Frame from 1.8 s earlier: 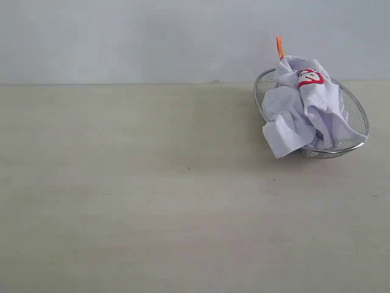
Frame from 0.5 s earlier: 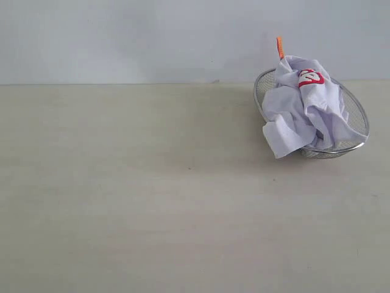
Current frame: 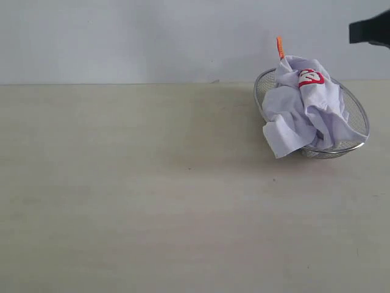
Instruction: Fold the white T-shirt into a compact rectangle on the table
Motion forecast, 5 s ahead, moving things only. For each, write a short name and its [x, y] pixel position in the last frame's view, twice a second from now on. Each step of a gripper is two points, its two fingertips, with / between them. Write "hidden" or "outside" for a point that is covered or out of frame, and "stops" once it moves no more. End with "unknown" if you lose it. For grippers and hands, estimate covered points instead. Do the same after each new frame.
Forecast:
white T-shirt: [308, 107] [308, 107] [308, 107] [308, 107] [309, 109] [309, 109] [308, 108] [306, 98] [291, 29] [223, 66] [207, 103]
wire mesh basket: [311, 113] [311, 113] [311, 113] [311, 113] [311, 113] [309, 112] [306, 111] [302, 110] stops
robot's right gripper: [369, 38]/[369, 38] [327, 8]/[327, 8] [328, 46]/[328, 46] [302, 67]/[344, 77] [285, 95]/[329, 99] [276, 121]/[314, 122] [285, 123]/[298, 123] [281, 117]/[295, 117] outside [186, 40]/[202, 39] [184, 118]/[199, 117]

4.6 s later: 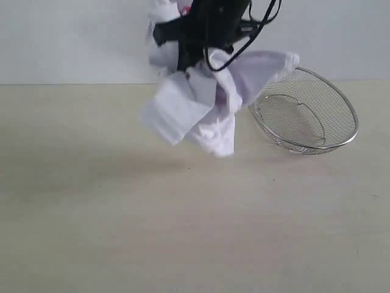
white T-shirt: [207, 79] [207, 108] [206, 138] [206, 155] stops
wire mesh basket: [301, 110] [301, 110] [301, 110] [301, 110] [301, 110] [301, 110] [305, 111] [324, 116] [330, 117] [333, 118] [333, 118]
robot's left gripper: outside outside outside outside outside outside outside [89, 86]/[92, 86] [88, 78]/[91, 78] [108, 60]/[111, 60] [82, 111]/[85, 111]
robot's right gripper: [180, 70]/[197, 68] [186, 130]/[200, 128] [177, 145]/[212, 140] [178, 123]/[217, 118] [281, 50]/[292, 44] [319, 91]/[320, 91] [327, 122]/[328, 122] [368, 133]/[369, 133] [369, 130]/[370, 130] [273, 83]/[273, 83] [218, 100]/[231, 99]

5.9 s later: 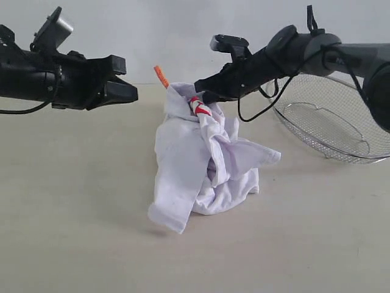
white T-shirt: [204, 156] [215, 133] [221, 123] [219, 128] [219, 128] [219, 128] [219, 128] [219, 128] [218, 125] [201, 116] [184, 115]
robot's left gripper: [134, 93]/[136, 92] [136, 90]/[138, 89] [136, 90]/[138, 89] [145, 127]/[147, 127] [154, 162]/[177, 156] [177, 126]/[198, 138] [187, 128]/[204, 152] [171, 146]/[182, 162] [168, 107]/[170, 109] [105, 38]/[107, 40] [68, 50]/[70, 51]
robot's right gripper: [204, 99]/[205, 99] [244, 39]/[244, 39] [235, 44]/[261, 41] [277, 43]/[278, 43] [252, 85]/[252, 85] [249, 105]/[249, 105] [249, 105]/[249, 105] [247, 104]/[247, 104] [247, 104]/[247, 104] [247, 104]/[247, 104] [220, 109]/[220, 109]

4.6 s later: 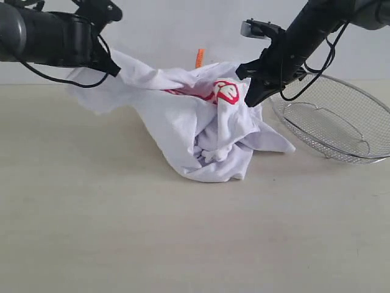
white T-shirt: [196, 114] [181, 115] [176, 119] [177, 126] [178, 129] [178, 129] [178, 129] [178, 130] [179, 139] [178, 155] [168, 172]
robot's left gripper: [85, 43]/[87, 45] [65, 50]/[68, 51] [42, 45]/[73, 56] outside/[36, 59] [53, 43]/[56, 44] [192, 129]/[194, 129] [194, 172]/[196, 171] [192, 213]/[194, 213] [179, 163]/[181, 164] [162, 227]/[164, 228] [108, 234]/[110, 235]
robot's right gripper: [247, 104]/[247, 104] [207, 117]/[207, 117] [187, 137]/[187, 137] [200, 130]/[200, 130] [223, 119]/[223, 119] [228, 107]/[228, 107] [212, 99]/[212, 99] [212, 113]/[212, 113] [216, 80]/[216, 80] [217, 93]/[217, 93] [216, 94]/[216, 94]

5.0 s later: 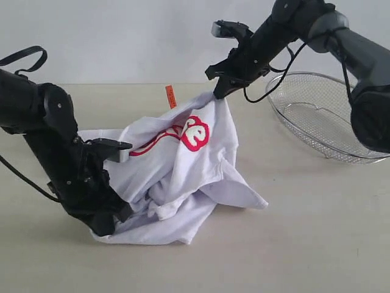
white T-shirt: [168, 172] [165, 172] [165, 172] [166, 171] [165, 170] [164, 170] [164, 169] [163, 169] [169, 157] [184, 132] [194, 121]
robot's left gripper: [108, 234]/[110, 235] [97, 227]/[99, 227] [97, 226]/[99, 227] [98, 226]/[100, 227] [92, 228]/[94, 229] [75, 224]/[77, 225] [75, 224]/[77, 225] [75, 224]/[77, 225] [75, 225]/[77, 225] [78, 222]/[80, 222] [73, 228]/[75, 229]
robot's right gripper: [216, 94]/[216, 94] [233, 108]/[244, 108] [205, 122]/[229, 124] [230, 109]/[230, 109] [262, 36]/[262, 36] [226, 66]/[251, 66] [212, 106]/[237, 108] [223, 121]/[223, 121] [229, 85]/[229, 85] [235, 42]/[235, 42] [229, 28]/[259, 21]

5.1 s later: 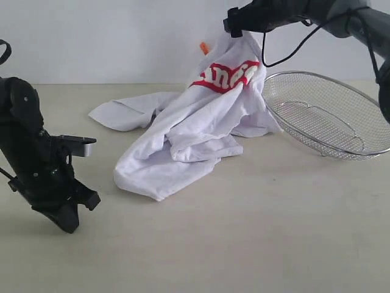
white T-shirt: [195, 122] [195, 125] [195, 125] [195, 128] [177, 150] [168, 158] [168, 158] [168, 158] [168, 157] [179, 154] [192, 150]
robot's left gripper: [73, 228]/[75, 229] [92, 178]/[94, 178] [156, 175]/[158, 176] [159, 191]/[161, 192] [137, 233]/[139, 233] [109, 240]/[111, 241] [125, 213]/[127, 213] [131, 222]/[133, 223] stops
robot's right gripper: [228, 27]/[260, 20] [258, 8]/[275, 2] [280, 35]/[280, 35] [253, 124]/[253, 124] [208, 155]/[208, 155] [195, 176]/[206, 175] [167, 162]/[200, 171] [156, 166]/[186, 180] [170, 168]/[171, 168] [267, 92]/[267, 92] [306, 82]/[307, 82]

